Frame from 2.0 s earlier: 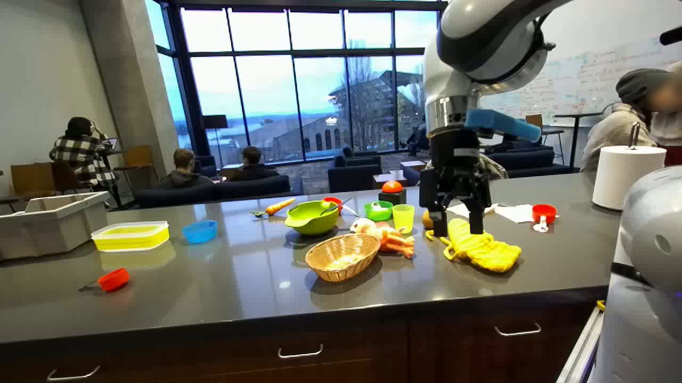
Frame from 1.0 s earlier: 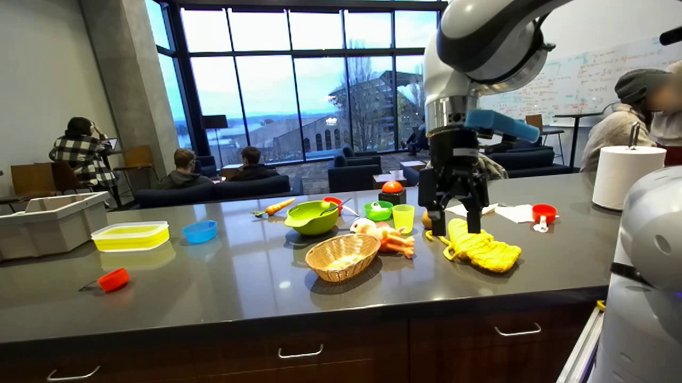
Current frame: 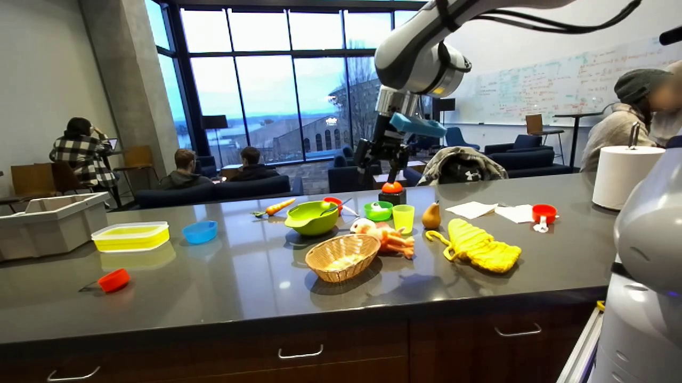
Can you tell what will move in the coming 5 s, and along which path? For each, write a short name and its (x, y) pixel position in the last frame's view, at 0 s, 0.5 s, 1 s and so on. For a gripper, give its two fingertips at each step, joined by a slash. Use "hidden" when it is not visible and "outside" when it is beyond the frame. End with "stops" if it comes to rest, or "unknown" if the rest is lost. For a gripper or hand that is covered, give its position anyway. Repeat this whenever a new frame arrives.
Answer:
gripper: (389, 186)/(362, 185) (378, 175)/(353, 174) (378, 175)/(354, 175) (371, 166)/(349, 169) (357, 170)/(338, 175) (355, 171)/(337, 177) (351, 172)/(334, 178) (350, 180)/(333, 186) (350, 185)/(333, 192) stops

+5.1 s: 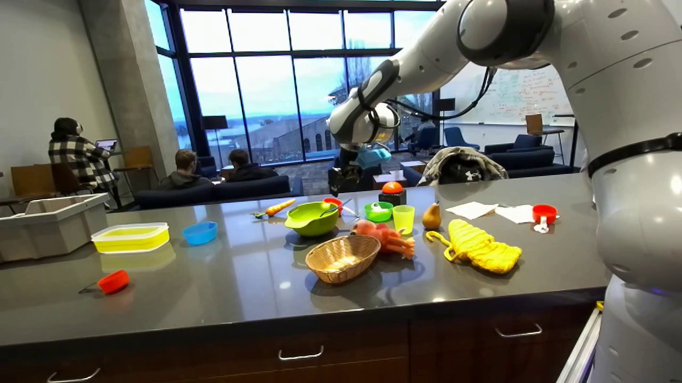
black serving spoon: (328, 212) (328, 212) (328, 212) (328, 212) (328, 212) (326, 210) (324, 207) (326, 202) (327, 194) stops
gripper: (351, 190)/(335, 196) (350, 190)/(335, 198) (351, 193)/(336, 201) (352, 196)/(338, 204) (351, 198)/(337, 205) (347, 202)/(340, 206) (344, 204)/(344, 205) (341, 202)/(341, 202) (343, 192)/(343, 192) (348, 184)/(348, 184) (352, 182)/(351, 183)

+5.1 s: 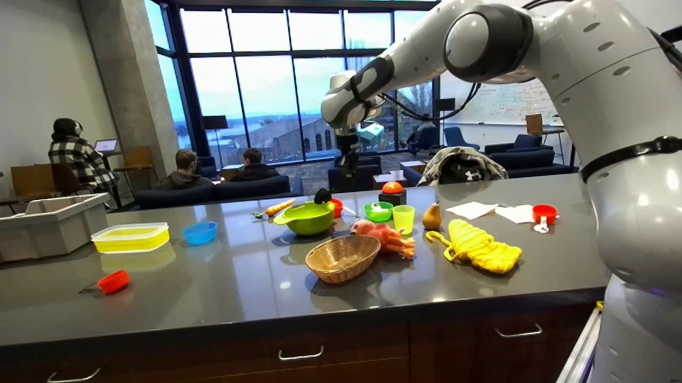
black serving spoon: (331, 191) (328, 195) (324, 198) (327, 202) (329, 205) (330, 206) (328, 207) (324, 207) (322, 207) (327, 207) (330, 207)
gripper: (351, 182)/(351, 182) (347, 177)/(346, 178) (342, 186)/(342, 187) (342, 192)/(342, 193) (348, 194)/(348, 194) (349, 193)/(348, 194) (343, 195)/(342, 196) (338, 197)/(338, 198) (336, 195)/(336, 195) (342, 197)/(341, 197) (346, 197)/(346, 198)

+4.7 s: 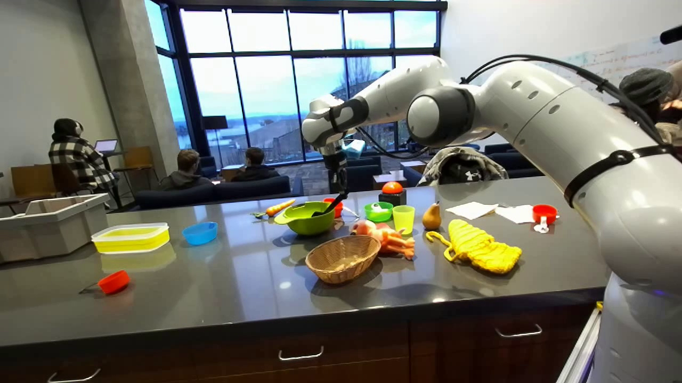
black serving spoon: (329, 207) (330, 207) (328, 207) (325, 207) (320, 207) (318, 207) (315, 206) (322, 205) stops

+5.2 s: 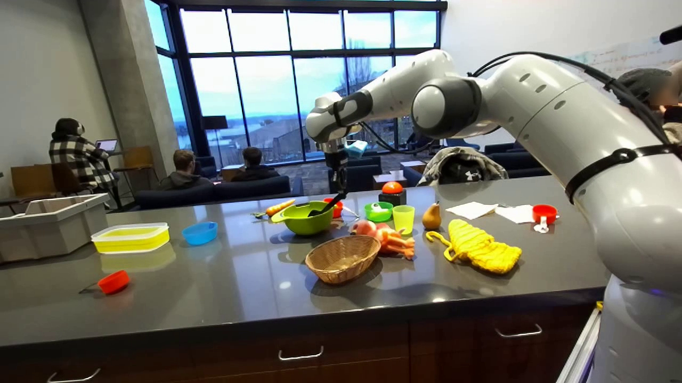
black serving spoon: (326, 207) (318, 208) (311, 207) (309, 206) (319, 208) (333, 209) (336, 206) (342, 203) (343, 200) (340, 199) (336, 199)
green bowl: (307, 218) (307, 218) (307, 218) (307, 218) (307, 218) (310, 216) (308, 216) (316, 216) stops
gripper: (343, 198)/(342, 198) (335, 200)/(335, 200) (327, 197)/(326, 197) (327, 194)/(327, 195) (334, 196)/(334, 196) (351, 206)/(350, 206) (357, 200)/(357, 201) (363, 194)/(363, 195) (364, 188)/(364, 188) (363, 183)/(363, 183) (355, 182)/(355, 183)

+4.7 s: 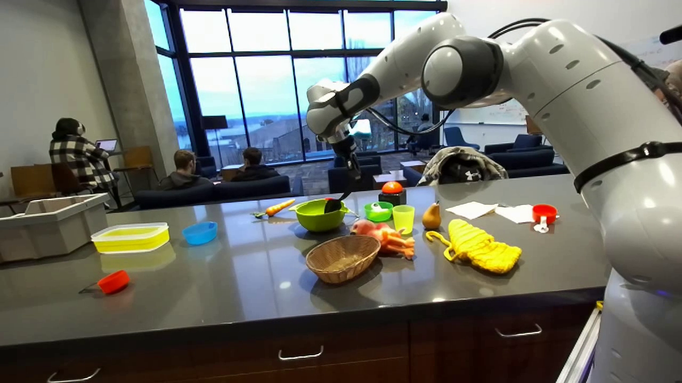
gripper: (361, 182)/(361, 183) (351, 183)/(351, 183) (349, 186)/(349, 187) (348, 188)/(348, 189) (348, 186)/(348, 187) (350, 182)/(350, 183) (351, 186)/(351, 186) (346, 189)/(346, 190) (345, 189)/(345, 190) (347, 191)/(348, 192) (356, 190)/(356, 191)

